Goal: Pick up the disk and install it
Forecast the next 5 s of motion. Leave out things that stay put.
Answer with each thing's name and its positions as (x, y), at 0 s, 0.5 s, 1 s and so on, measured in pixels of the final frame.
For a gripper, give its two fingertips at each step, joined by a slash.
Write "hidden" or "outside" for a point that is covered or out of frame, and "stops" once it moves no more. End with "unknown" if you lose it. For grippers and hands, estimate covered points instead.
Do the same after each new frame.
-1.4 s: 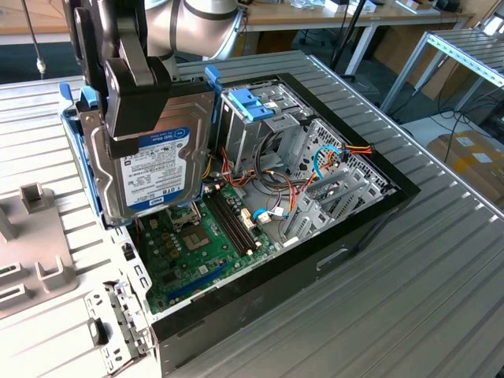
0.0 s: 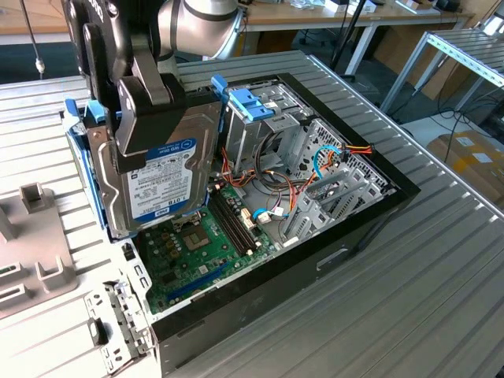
hard disk in blue caddy: (154, 162) (156, 163) (158, 164) (160, 164) (163, 164) (166, 164) (170, 163) (175, 163) (178, 163) (181, 162) (185, 162)
gripper: (123, 146)/(136, 170) (124, 148)/(137, 172) (124, 148)/(138, 172) (128, 148)/(141, 172) (131, 148)/(144, 171) (134, 148)/(148, 171) (138, 147)/(152, 170) (143, 146)/(156, 169) (146, 146)/(160, 169) (149, 146)/(163, 168) (154, 145)/(168, 168)

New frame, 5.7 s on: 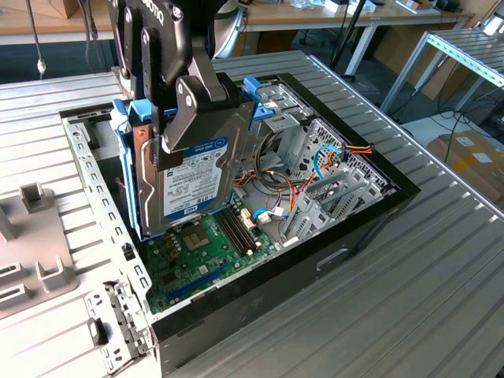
hard disk in blue caddy: (191, 161) (195, 161) (199, 160) (202, 160) (207, 159) (211, 158) (215, 158) (218, 157) (222, 157) (225, 156) (229, 156)
gripper: (159, 145)/(173, 167) (162, 144)/(177, 166) (166, 144)/(180, 165) (169, 143)/(184, 165) (174, 143)/(188, 164) (178, 142)/(193, 164) (182, 142)/(196, 163) (187, 141)/(201, 162) (190, 141)/(205, 161) (194, 140)/(210, 160) (199, 139)/(214, 159)

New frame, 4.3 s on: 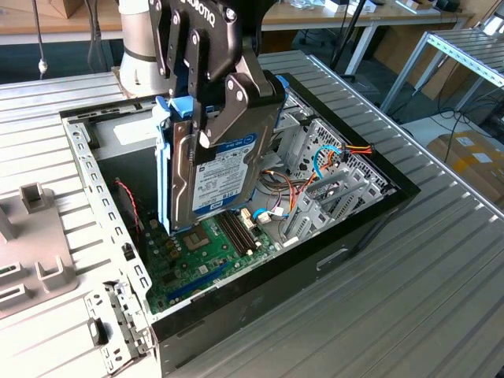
hard disk in blue caddy: (224, 157) (228, 156) (232, 156) (236, 155) (240, 154) (246, 154) (253, 152) (260, 151) (268, 150) (274, 148) (279, 148)
gripper: (192, 140)/(207, 161) (197, 140)/(212, 160) (202, 139)/(217, 159) (206, 138)/(221, 158) (210, 138)/(225, 157) (215, 137)/(230, 156) (219, 136)/(234, 155) (225, 135)/(241, 154) (241, 133)/(257, 151) (247, 132)/(263, 150) (252, 131)/(268, 148)

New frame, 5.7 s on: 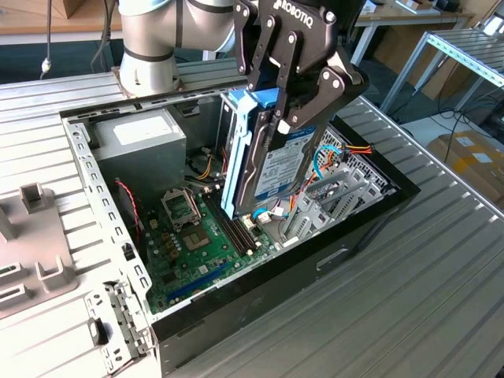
hard disk in blue caddy: (284, 147) (288, 147) (291, 146) (294, 145) (297, 145) (300, 144) (304, 143) (307, 143) (310, 142) (313, 142) (316, 142)
gripper: (260, 130)/(276, 147) (263, 129)/(279, 146) (267, 128)/(284, 145) (270, 128)/(287, 145) (274, 127)/(291, 144) (278, 127)/(294, 143) (282, 126)/(299, 142) (286, 126)/(302, 142) (289, 125)/(306, 141) (293, 124)/(310, 140) (298, 125)/(315, 141)

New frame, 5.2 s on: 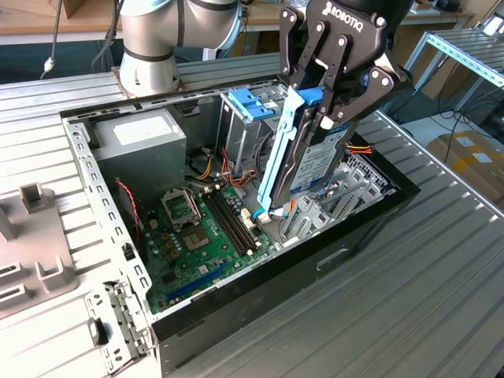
hard disk in blue caddy: (317, 143) (320, 140) (322, 139) (325, 140) (328, 141) (331, 142) (334, 143) (337, 143) (341, 142) (345, 142) (349, 141)
gripper: (300, 126)/(316, 142) (305, 125)/(321, 141) (306, 120)/(321, 137) (309, 122)/(325, 139) (313, 124)/(329, 142) (317, 127)/(333, 144) (321, 127)/(337, 145) (324, 128)/(341, 145) (329, 127)/(346, 145) (333, 127)/(349, 144) (338, 126)/(354, 143)

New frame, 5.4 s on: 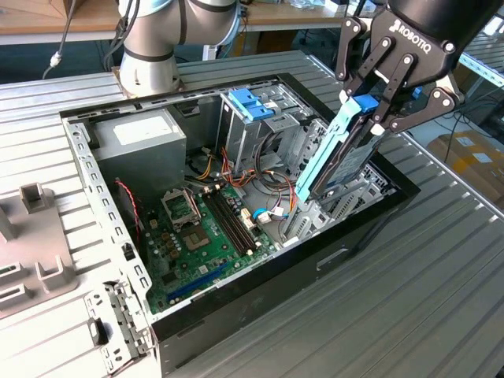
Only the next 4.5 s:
hard disk in blue caddy: (353, 140) (355, 140) (357, 140) (359, 140) stops
gripper: (344, 125)/(360, 142) (347, 125)/(363, 141) (349, 124)/(365, 140) (351, 124)/(368, 140) (352, 125)/(368, 141) (352, 125)/(368, 141) (352, 126)/(368, 142) (353, 126)/(368, 142) (354, 127)/(370, 143) (357, 125)/(372, 141)

